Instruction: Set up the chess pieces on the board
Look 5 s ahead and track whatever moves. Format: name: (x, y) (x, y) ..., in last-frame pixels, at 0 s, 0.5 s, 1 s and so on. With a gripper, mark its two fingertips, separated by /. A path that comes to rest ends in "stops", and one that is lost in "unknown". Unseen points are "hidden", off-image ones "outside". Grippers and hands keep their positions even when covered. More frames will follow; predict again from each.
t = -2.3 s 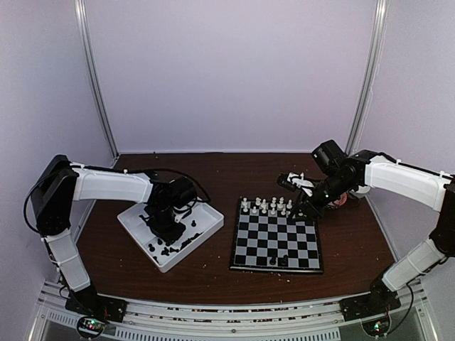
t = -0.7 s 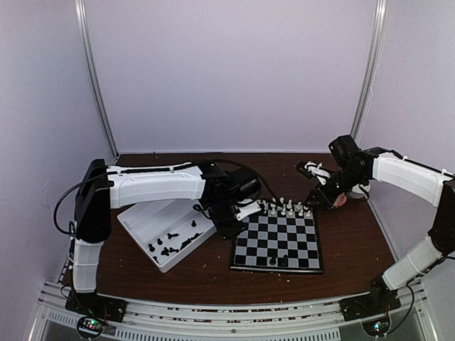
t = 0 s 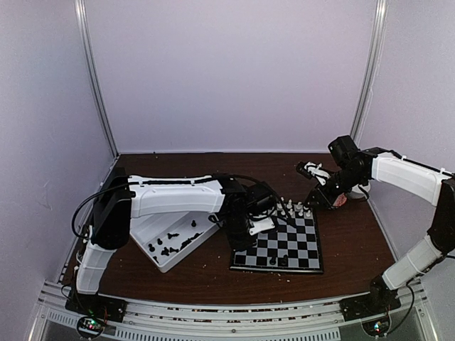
left gripper: (237, 250)/(240, 247) (238, 251)/(240, 248) (238, 251)/(240, 248) (238, 252)/(241, 247) (237, 247)/(240, 242) (182, 235)/(187, 232) (167, 245)/(173, 242) (165, 250)/(171, 247) (165, 250)/(170, 248) (180, 234)/(184, 232) (216, 230)/(220, 226)

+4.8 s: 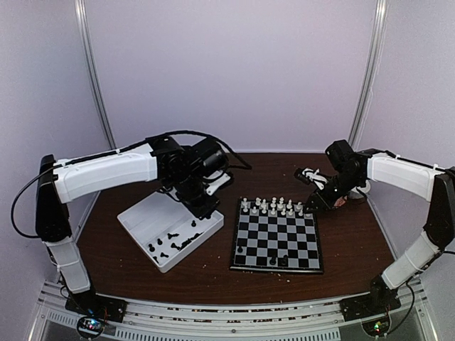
left gripper: (201, 220)/(205, 217) (239, 245)/(242, 241) (245, 249)/(247, 245) (248, 249)/(250, 246) (249, 251)/(251, 247) (250, 250)/(252, 245) (217, 222)/(222, 218) (177, 238)/(183, 235) (158, 247)/(165, 244) (151, 251)/(159, 248) (151, 250)/(158, 248)
right gripper: (305, 212)/(303, 208) (314, 205)/(312, 202) (314, 205)/(312, 202) (314, 205)/(311, 202) stops

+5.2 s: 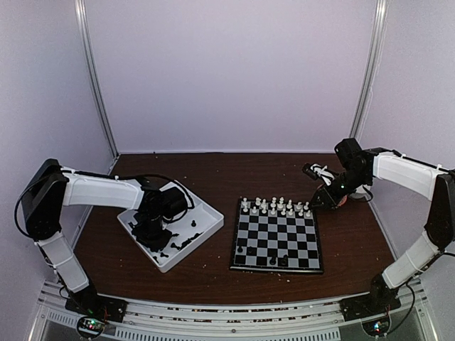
black rook: (153, 248) (154, 247) hidden hidden hidden (237, 256) stops
left gripper: (151, 250)/(158, 248) (153, 249)/(158, 247) (168, 236)/(173, 233) (213, 249)/(217, 246) (231, 255)/(235, 251) (236, 258)/(239, 254) (237, 259)/(240, 255) (238, 260)/(241, 255) (239, 260)/(242, 256) (238, 258)/(241, 253) (221, 254)/(225, 249)

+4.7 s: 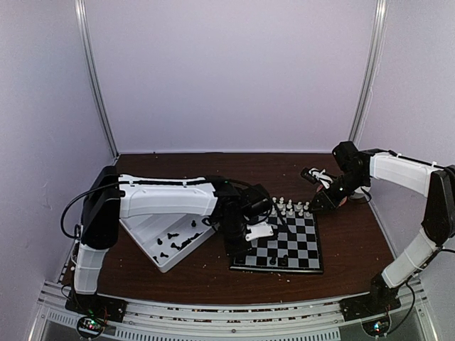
left gripper: (237, 256)/(240, 251) (207, 252)/(212, 247) (178, 247)/(184, 244) (162, 245)/(168, 244) (162, 247)/(168, 246) (163, 244)/(169, 243) (163, 240)/(168, 238) (162, 238)/(167, 236) (182, 230)/(186, 227) (219, 234)/(223, 231) (253, 244)/(256, 240)

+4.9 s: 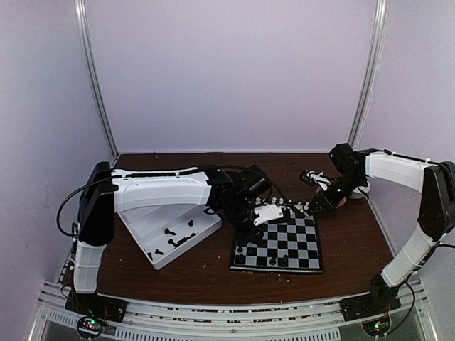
left gripper: (252, 243)/(255, 239) (258, 249)/(260, 246) (259, 251)/(261, 248) (259, 252)/(262, 248) (259, 252)/(262, 248) (236, 239)/(240, 234) (192, 217)/(198, 214) (181, 220)/(187, 218) (188, 221)/(194, 219) stops

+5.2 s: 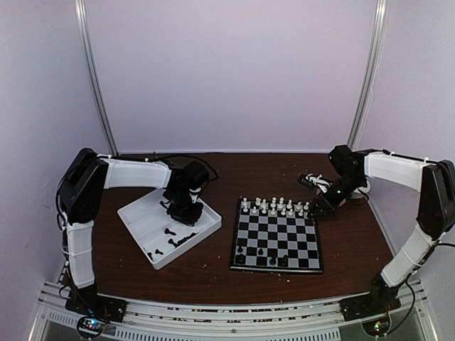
black pawn: (191, 223) hidden hidden hidden hidden hidden (287, 228) hidden (274, 249) stops
left gripper: (189, 224)/(193, 223) (186, 222)/(191, 220) (238, 215)/(240, 211) (256, 212)/(256, 209) (257, 213)/(258, 209) (252, 215)/(253, 209) (234, 221)/(235, 214) (222, 210)/(222, 204) (218, 212)/(219, 207) stops
right gripper: (309, 217)/(306, 213) (306, 210)/(304, 207) (280, 202)/(276, 197) (262, 210)/(260, 205) (259, 211)/(257, 206) (263, 214)/(261, 211) (286, 229)/(285, 225) (280, 239)/(280, 235) (275, 249)/(275, 246) stops

